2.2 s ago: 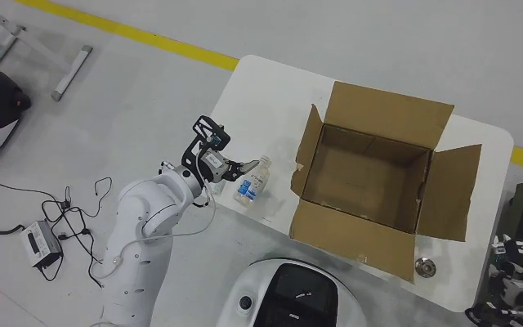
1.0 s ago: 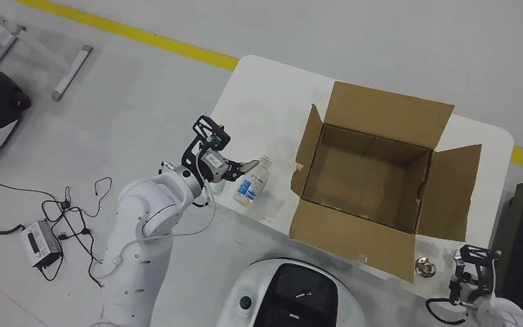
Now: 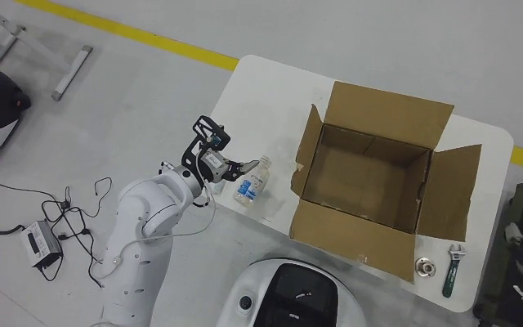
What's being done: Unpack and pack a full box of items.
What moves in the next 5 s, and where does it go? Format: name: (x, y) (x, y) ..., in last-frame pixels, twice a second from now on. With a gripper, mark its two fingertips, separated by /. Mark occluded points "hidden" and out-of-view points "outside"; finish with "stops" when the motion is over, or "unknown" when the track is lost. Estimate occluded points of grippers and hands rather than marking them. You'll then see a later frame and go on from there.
clear bottle with blue label: (253, 182) (253, 182) (253, 182) (253, 182) (254, 182) (254, 182) (254, 182) (255, 182) (253, 180) (251, 176) (231, 151)
left gripper: (223, 128)/(259, 162) (223, 128)/(259, 162) (221, 146)/(253, 175) (212, 159)/(241, 186) (212, 161)/(242, 186) (218, 165)/(248, 188) (234, 172)/(262, 195) (238, 175)/(263, 194) (240, 174)/(261, 189) (240, 170)/(259, 181) (220, 148)/(239, 162)

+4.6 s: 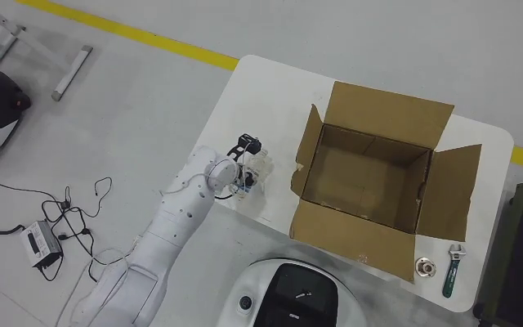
clear bottle with blue label: (250, 175) (226, 146) (232, 135) (237, 124) (290, 122) (333, 132) (336, 135) (339, 137) (343, 140) (346, 142) (341, 147)
small white spray bottle: hidden (220, 177) (220, 177) (220, 177) (220, 177) (217, 178) (213, 180) (208, 182) (204, 184) (200, 186) (198, 186)
open cardboard box: (372, 180) (372, 180) (372, 180) (372, 180) (372, 180) (369, 179) (363, 177) (357, 174) (351, 172) (345, 170) (342, 169)
green-handled adjustable wrench: (453, 270) (453, 270) (453, 270) (453, 270) (453, 270) (450, 267) (445, 263) (440, 258) (435, 253) (430, 249) (428, 247)
left gripper: (240, 169)/(258, 180) (215, 142)/(235, 158) (219, 129)/(241, 149) (223, 115)/(248, 141) (275, 106)/(299, 141) (319, 113)/(339, 149) (322, 116)/(342, 151) (326, 119)/(345, 153) (329, 122)/(347, 156) (333, 125)/(350, 158) (329, 133)/(345, 160)

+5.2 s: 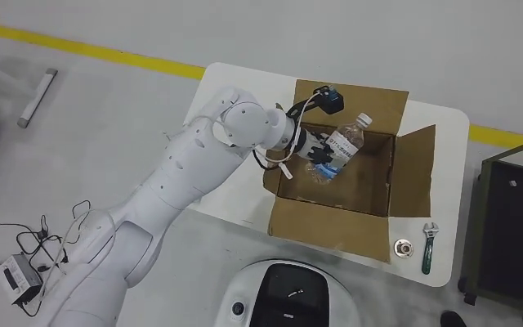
clear bottle with blue label: (337, 150) (337, 150) (337, 150) (328, 152) (321, 155) stops
left gripper: (326, 137)/(341, 161) (324, 136)/(339, 159) (324, 136)/(339, 159) (319, 141)/(333, 160) (314, 146)/(328, 162) (313, 150)/(328, 164) stops

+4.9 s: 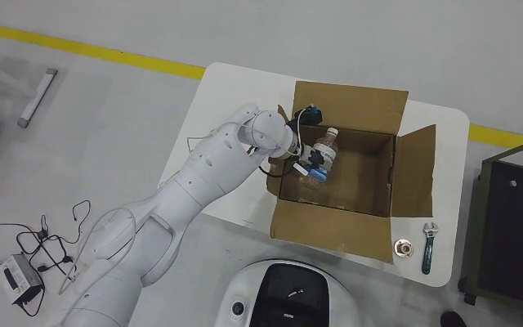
clear bottle with blue label: (320, 159) (320, 159) (321, 168) (319, 176) (313, 176) (311, 180) stops
left gripper: (312, 150)/(328, 164) (312, 150)/(328, 164) (313, 158)/(330, 171) (311, 165)/(329, 177) (304, 160)/(330, 175) (298, 150)/(333, 169) (294, 135)/(326, 151) (290, 119)/(319, 132) (289, 116)/(318, 128) stops
right gripper: outside outside outside outside outside outside outside (466, 223)/(482, 217) (430, 225)/(456, 213) (385, 227)/(423, 206) (366, 225)/(404, 203)

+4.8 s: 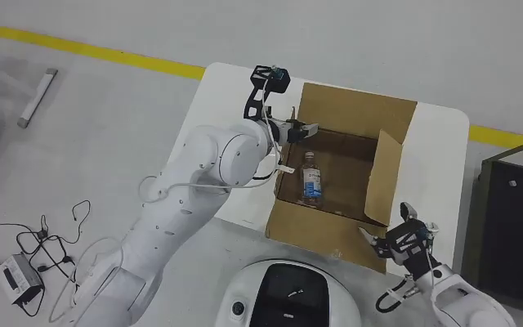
clear bottle with blue label: (311, 180) (306, 177) (300, 174) stops
left gripper: (289, 116)/(318, 128) (289, 116)/(318, 128) (289, 116)/(318, 128) (289, 116)/(318, 128) (289, 116)/(318, 128) (276, 119)/(305, 133) (257, 134)/(287, 149) (249, 142)/(279, 158) (231, 146)/(262, 162) (205, 174)/(235, 192) (204, 175)/(234, 193)
right gripper: (359, 228)/(404, 203) (378, 221)/(404, 203) (397, 213)/(404, 203) (402, 218)/(407, 210) (418, 223)/(422, 210) outside outside outside outside outside outside

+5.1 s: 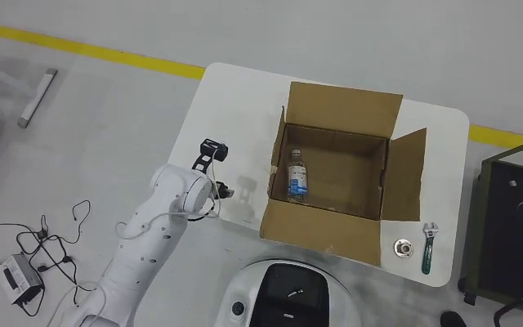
small white spray bottle: hidden hidden hidden hidden hidden (197, 185) (195, 168) (181, 130) (207, 118) (236, 115) (268, 120)
left gripper: (203, 176)/(234, 193) (190, 177)/(222, 192) (187, 177)/(218, 191) (187, 178)/(214, 191) (188, 181)/(209, 190) (190, 183)/(204, 189) (187, 168)/(203, 174) (173, 124)/(192, 136) (198, 113)/(218, 127) (227, 108)/(247, 126) (259, 110)/(279, 133)

